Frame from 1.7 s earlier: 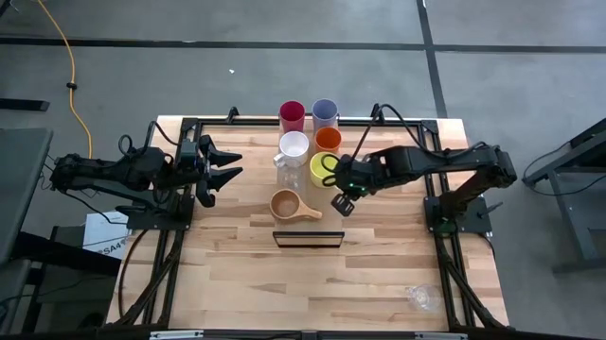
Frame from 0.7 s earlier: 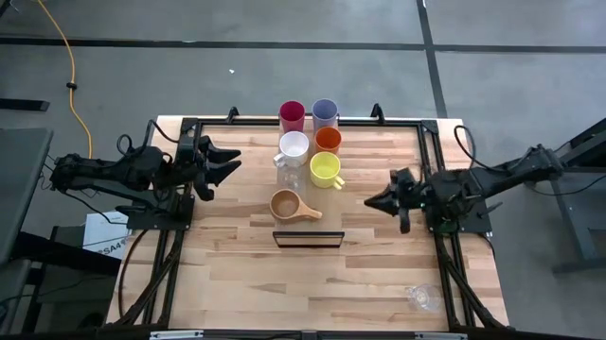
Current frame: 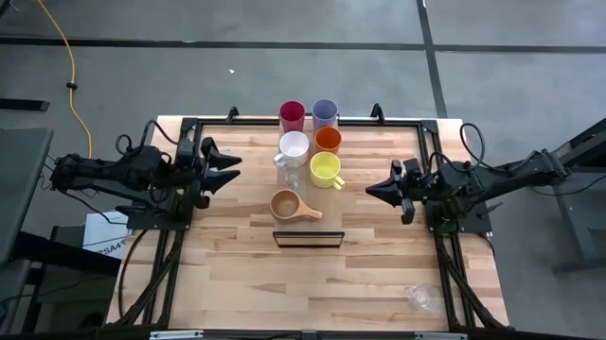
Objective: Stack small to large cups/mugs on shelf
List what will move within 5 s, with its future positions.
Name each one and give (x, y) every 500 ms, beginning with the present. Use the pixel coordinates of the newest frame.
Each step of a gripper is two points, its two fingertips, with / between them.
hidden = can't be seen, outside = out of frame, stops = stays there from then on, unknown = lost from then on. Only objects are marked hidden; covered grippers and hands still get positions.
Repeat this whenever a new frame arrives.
clear glass mug: (423, 298) (423, 298) (423, 298) (423, 298) (423, 298) hidden hidden hidden (372, 188) (352, 177) (343, 173)
robot's right gripper: (366, 190)/(366, 190) (366, 190)/(366, 190) (367, 194)/(367, 193) (401, 275)/(401, 263) (433, 298)/(433, 284) (427, 291)/(429, 279) (428, 283)/(428, 283) (399, 245)/(399, 245) (376, 173)/(376, 173) (350, 162)/(350, 162) (350, 161)/(350, 161)

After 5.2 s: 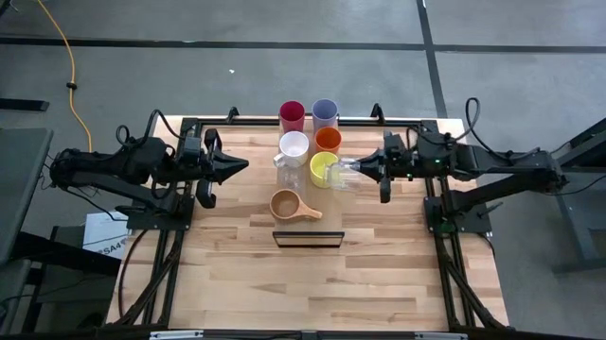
clear glass mug: (342, 174) (339, 186) (336, 198) (334, 208) (333, 207) stops
robot's right gripper: (350, 164)/(350, 164) (357, 191)/(357, 191) (349, 199)/(349, 199) (346, 199)/(346, 199) (345, 199)/(345, 199) (342, 200)/(342, 200) (341, 200)/(341, 200) (341, 197)/(343, 194) (330, 195)/(333, 190) (346, 188)/(347, 183) (363, 183)/(363, 183)

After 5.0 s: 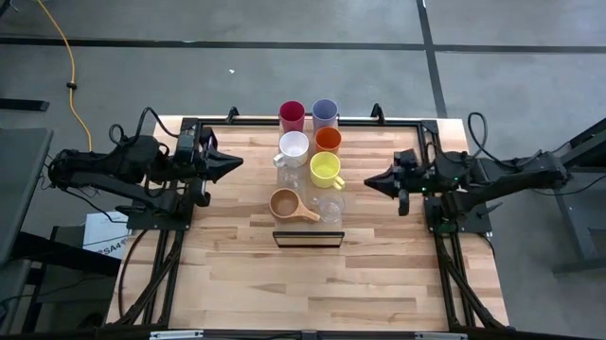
robot's left gripper: (244, 161)/(244, 161) (237, 167)/(237, 167) (247, 174)/(247, 174) (247, 171)/(247, 171) (235, 169)/(235, 169) (240, 178)/(240, 178) (237, 186)/(237, 186) (234, 185)/(234, 185) (238, 192)/(238, 192) stops
robot's right gripper: (363, 183)/(363, 183) (365, 183)/(365, 183) (366, 179)/(366, 179) (379, 160)/(379, 160) (379, 160)/(379, 160) (379, 161)/(379, 161) (379, 166)/(379, 166) (379, 166)/(379, 166) (379, 166)/(379, 166) (381, 171)/(381, 171) (388, 184)/(388, 184)

